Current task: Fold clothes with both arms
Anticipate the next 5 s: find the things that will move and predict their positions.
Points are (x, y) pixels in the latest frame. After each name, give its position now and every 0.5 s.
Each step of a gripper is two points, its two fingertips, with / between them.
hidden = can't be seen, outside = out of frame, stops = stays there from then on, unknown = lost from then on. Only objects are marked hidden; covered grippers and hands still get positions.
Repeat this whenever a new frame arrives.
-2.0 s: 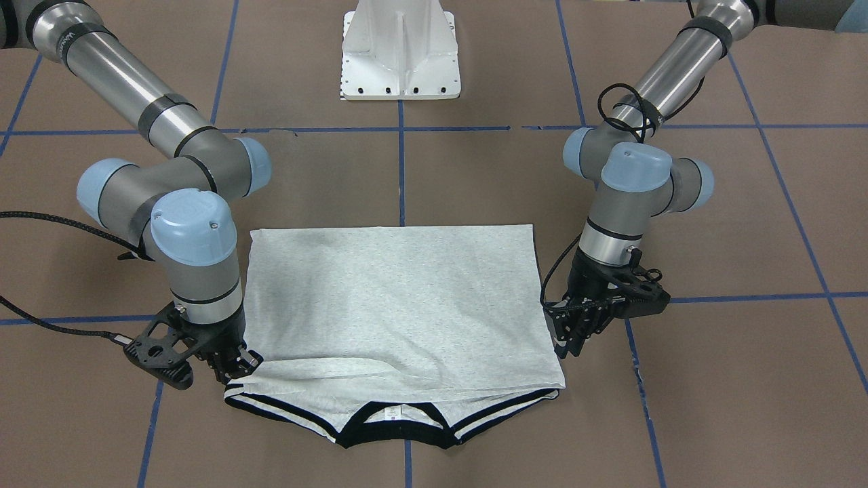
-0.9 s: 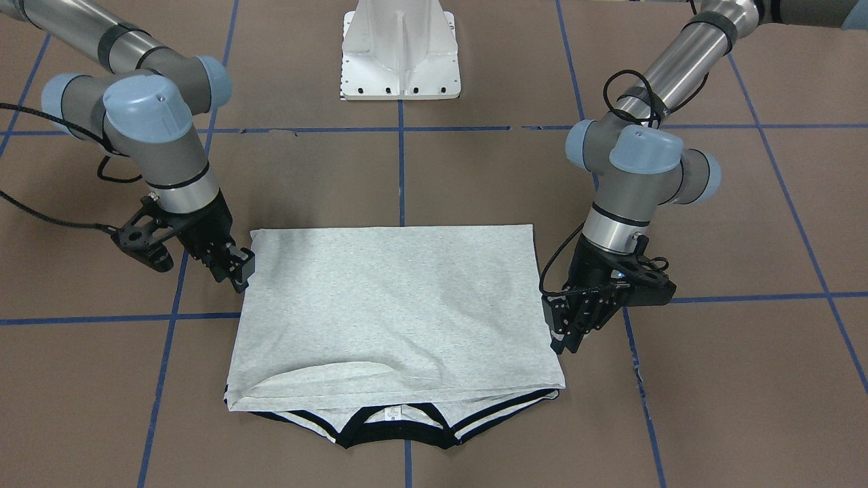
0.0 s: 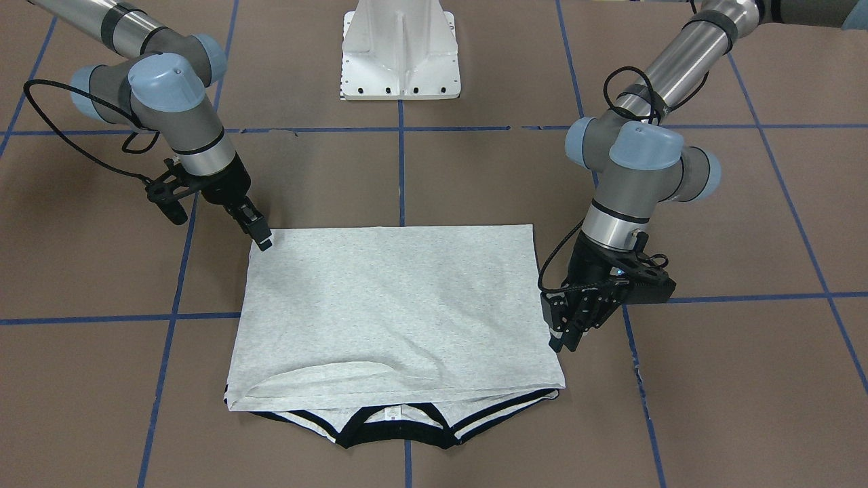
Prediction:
grey T-shirt with black trim: (396, 327) (396, 327) (396, 327) (396, 327) (376, 288) (354, 244) (337, 211) (333, 196) (328, 181) stops
robot's left gripper: (568, 349)/(554, 350) (569, 349)/(555, 350) (568, 349)/(554, 350) (567, 348)/(554, 349) (564, 345)/(550, 346) (552, 321)/(536, 321) (520, 270)/(506, 269) (490, 198)/(475, 198) (485, 170)/(466, 175) (485, 162)/(466, 169) (483, 162)/(466, 169)
robot's right gripper: (267, 249)/(252, 233) (263, 253)/(248, 236) (265, 251)/(250, 235) (259, 243)/(258, 241) (248, 219)/(248, 218) (266, 147)/(265, 146) (266, 69)/(264, 69) (269, 53)/(259, 48) (278, 102)/(249, 85) (290, 169)/(257, 155) (290, 188)/(256, 174)

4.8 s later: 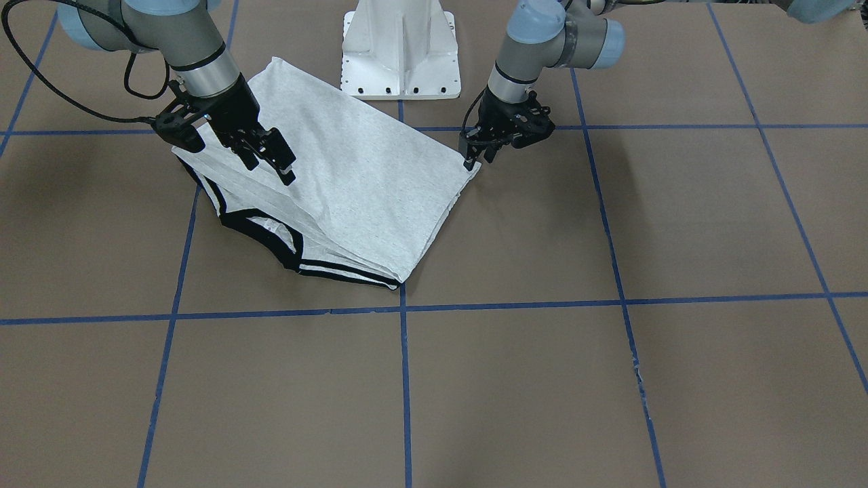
grey T-shirt with black trim: (327, 178) (340, 185) (354, 192) (367, 200) (406, 256) (420, 275) (424, 280) (428, 286) stops
robot's left gripper: (486, 162)/(467, 169) (481, 163)/(465, 168) (478, 169)/(478, 169) (507, 211)/(506, 211) (542, 332)/(542, 333) (539, 393)/(537, 394) (531, 346)/(509, 354) (540, 330)/(514, 336) (547, 329)/(521, 335) (555, 331)/(530, 337) (559, 330)/(534, 337)
robot's right gripper: (290, 183)/(256, 170) (289, 191)/(255, 177) (290, 196)/(256, 182) (294, 202)/(260, 188) (298, 203)/(263, 189) (310, 201)/(275, 189) (348, 207)/(309, 196) (378, 180)/(331, 179) (389, 186)/(344, 191) (358, 186)/(314, 192) (345, 175)/(299, 179)

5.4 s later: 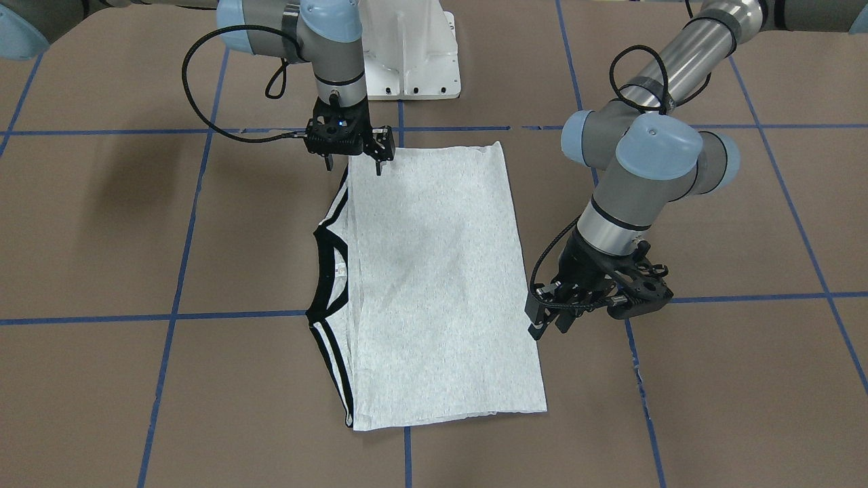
grey T-shirt with black trim: (429, 286) (429, 286) (429, 286) (428, 286) (428, 285) (428, 285) (426, 283) (416, 261) (414, 254) (412, 249) (411, 244)
robot's left gripper: (559, 330)/(534, 336) (561, 329)/(536, 335) (561, 327)/(536, 333) (562, 323)/(537, 328) (567, 321)/(542, 326) (569, 319)/(544, 324) (570, 313)/(545, 319) (535, 244)/(513, 248) (498, 163)/(478, 168) (485, 121)/(467, 128) (483, 112)/(466, 120)
robot's right gripper: (377, 174)/(332, 170) (395, 171)/(358, 159) (391, 166)/(357, 153) (388, 167)/(358, 154) (382, 168)/(362, 159) (375, 164)/(370, 163) (373, 162)/(369, 161) (361, 137)/(357, 135) (362, 126)/(358, 124) stops

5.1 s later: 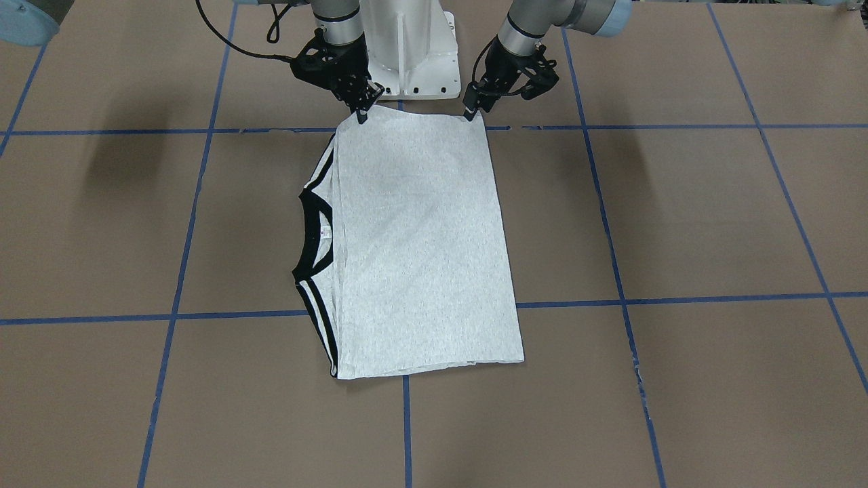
grey T-shirt with black trim: (411, 243) (410, 241) (410, 240) (406, 224) (401, 202) (402, 212) (403, 230) (405, 247) (407, 257) (408, 263) (409, 268)
robot's left gripper: (483, 112)/(467, 120) (481, 114)/(470, 119) (474, 114)/(473, 114) (465, 79)/(465, 80) (457, 59)/(456, 59) (454, 88)/(454, 88) (476, 128)/(475, 128) (485, 167)/(484, 167) (492, 199)/(491, 199) (503, 235)/(503, 235) (503, 257)/(503, 257)
robot's right gripper: (362, 123)/(359, 121) (363, 121)/(359, 120) (362, 121)/(358, 119) (354, 101)/(350, 100) (348, 87)/(344, 85) (346, 108)/(343, 106) (349, 149)/(345, 147) (352, 200)/(349, 197) (363, 240)/(359, 237) (371, 274)/(368, 271) (368, 290)/(364, 287)

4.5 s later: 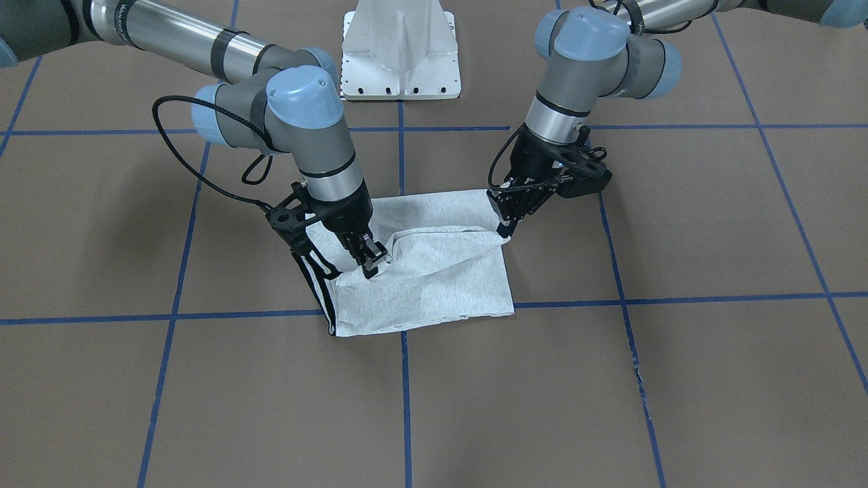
grey T-shirt with black trim: (408, 263) (409, 268) (409, 274) (409, 278) (407, 280) stops
robot's left gripper: (504, 236)/(503, 236) (503, 258)/(502, 259) (502, 280)/(501, 281) (507, 287)/(506, 287) (508, 300)/(506, 300) (548, 327)/(526, 334) (597, 324)/(570, 324) (715, 310)/(686, 301) (854, 291)/(820, 281) outside outside
robot's right gripper: (371, 275)/(368, 272) (367, 290)/(364, 287) (367, 289)/(364, 286) (358, 281)/(354, 277) (352, 293)/(337, 278) (328, 329)/(296, 299) (262, 342)/(220, 320) (114, 327)/(62, 320) outside outside outside

